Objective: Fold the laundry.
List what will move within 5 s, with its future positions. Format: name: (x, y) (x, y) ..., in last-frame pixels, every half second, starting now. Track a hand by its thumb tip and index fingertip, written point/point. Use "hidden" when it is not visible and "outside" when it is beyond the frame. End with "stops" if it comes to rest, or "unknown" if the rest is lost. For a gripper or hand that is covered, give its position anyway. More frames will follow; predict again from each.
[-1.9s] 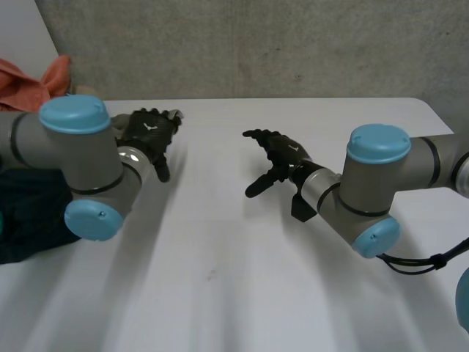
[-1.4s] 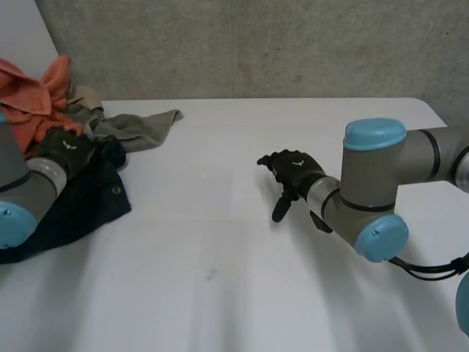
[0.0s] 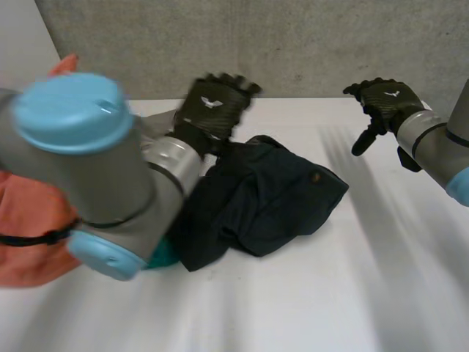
dark navy shorts: (249, 202) (245, 201) (251, 188) (253, 202) (256, 203) (258, 202) (234, 131) (229, 216) (233, 221) (230, 219) (225, 195)
green cloth: (128, 224) (136, 227) (123, 183) (86, 175) (117, 198) (116, 197) (116, 197) (116, 197) (116, 197) (116, 197) hidden
orange towel: (40, 183) (48, 177) (45, 180) (44, 176) (45, 172) stops
left robot hand: (222, 154)/(257, 89) (123, 235)/(147, 172) (95, 147)/(101, 117) (48, 156)/(45, 95) (149, 236)/(166, 161) (203, 263)/(210, 226) (143, 70)/(158, 44) (156, 128)/(160, 71) (183, 279)/(209, 198) (199, 312)/(218, 271) (183, 241)/(196, 213)
right robot hand: (356, 151)/(345, 91) (295, 224)/(248, 158) (289, 192)/(261, 155) (293, 209)/(262, 176) (321, 169)/(277, 106) (328, 203)/(296, 175) (372, 111)/(347, 81) (284, 180)/(272, 116) (380, 187)/(343, 144) (340, 255)/(299, 211) (302, 211)/(281, 188)

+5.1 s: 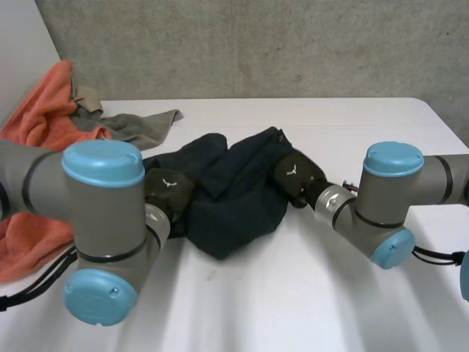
dark navy shorts: (224, 191) (254, 113) (256, 51) (251, 120) (247, 186) (246, 186) (246, 180) (245, 170) (252, 80) (244, 132) (249, 166)
left robot hand: (180, 227)/(192, 202) (170, 145)/(185, 114) outside (169, 199)/(185, 165) (168, 230)/(186, 189) (177, 257)/(197, 214) (166, 220)/(184, 190) (136, 150)/(152, 139) outside (161, 150)/(176, 128) (170, 204)/(189, 166)
right robot hand: (295, 202)/(277, 183) (359, 104)/(346, 82) outside (320, 222)/(303, 197) (322, 226)/(307, 202) (324, 231)/(309, 207) (342, 201)/(324, 177) (372, 147)/(349, 126) outside (321, 166)/(304, 143) (337, 202)/(321, 172)

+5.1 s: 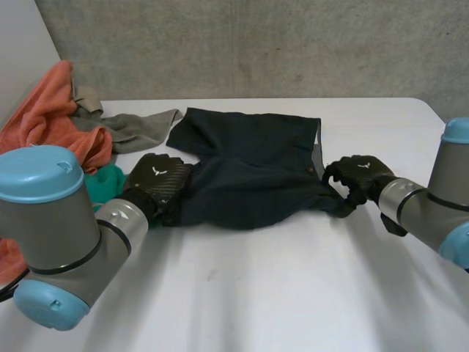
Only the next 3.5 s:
dark navy shorts: (251, 170) (247, 181) (249, 198) (253, 220) (257, 243) (257, 248) stops
left robot hand: (172, 218)/(192, 176) (162, 247)/(183, 213) (161, 247)/(181, 217) (167, 229)/(184, 200) (173, 210)/(186, 183) (167, 233)/(183, 195) (157, 266)/(178, 215) (149, 292)/(174, 231)
right robot hand: (341, 210)/(325, 180) (349, 208)/(334, 186) (355, 221)/(337, 201) (360, 245)/(338, 220) (365, 268)/(338, 240) (362, 266)/(335, 238) (356, 258)/(331, 231) (352, 251)/(328, 226)

